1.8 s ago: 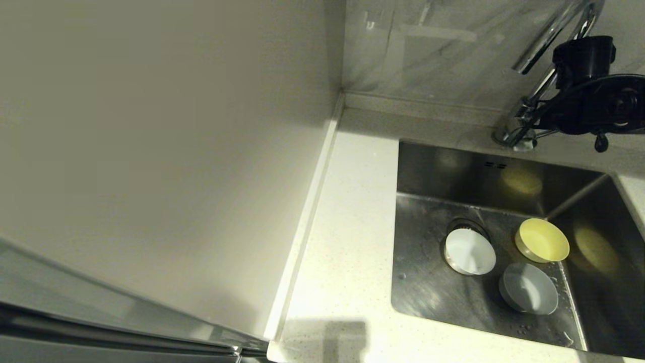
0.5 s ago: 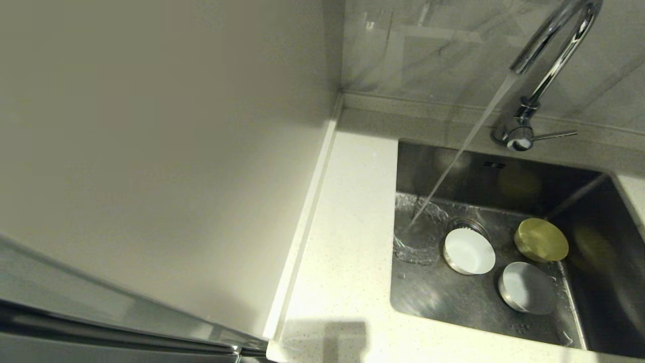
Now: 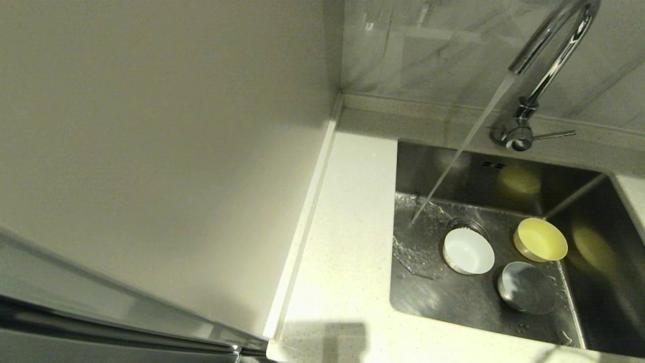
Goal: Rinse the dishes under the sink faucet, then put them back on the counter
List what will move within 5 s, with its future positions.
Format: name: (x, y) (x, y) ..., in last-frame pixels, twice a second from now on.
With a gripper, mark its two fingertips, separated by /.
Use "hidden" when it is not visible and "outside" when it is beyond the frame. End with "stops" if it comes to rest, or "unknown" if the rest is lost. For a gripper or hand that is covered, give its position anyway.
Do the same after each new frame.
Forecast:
robot's right gripper: outside outside outside outside/(481, 232) outside outside outside stops

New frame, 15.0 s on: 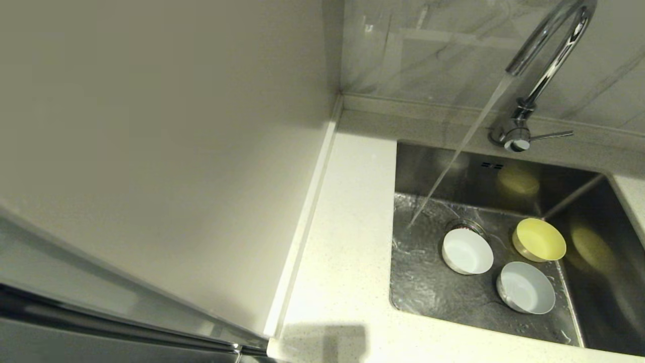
robot's right gripper: outside outside outside outside outside outside outside outside outside outside (615, 209)/(616, 209)

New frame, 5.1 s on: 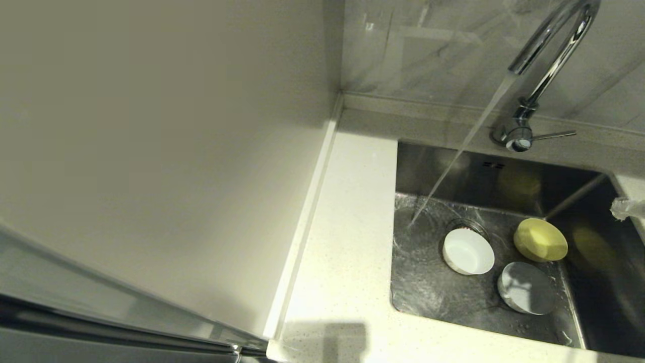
robot's right gripper: (614, 206)/(616, 206) (591, 165)/(592, 165) (563, 159)/(564, 159) (560, 140)/(561, 140) (556, 127)/(557, 127) (567, 147)/(569, 147) (594, 196)/(596, 196) (581, 227)/(582, 228) (578, 226)/(579, 226) (547, 240)/(556, 240) (529, 235)/(560, 235)

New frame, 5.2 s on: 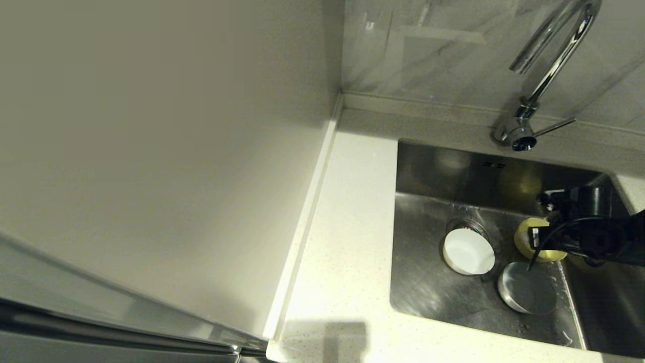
yellow bowl: (540, 240) (540, 240) (542, 240) (546, 238) (549, 228) (545, 226) (551, 202) (554, 198) hidden hidden hidden
robot's right gripper: (522, 236)/(556, 235) (512, 232)/(549, 231) (508, 234)/(543, 234) (523, 236)/(526, 236) (521, 225)/(522, 225) (524, 211)/(525, 211) (542, 168)/(541, 170) (559, 158)/(558, 160) outside/(644, 112) outside outside

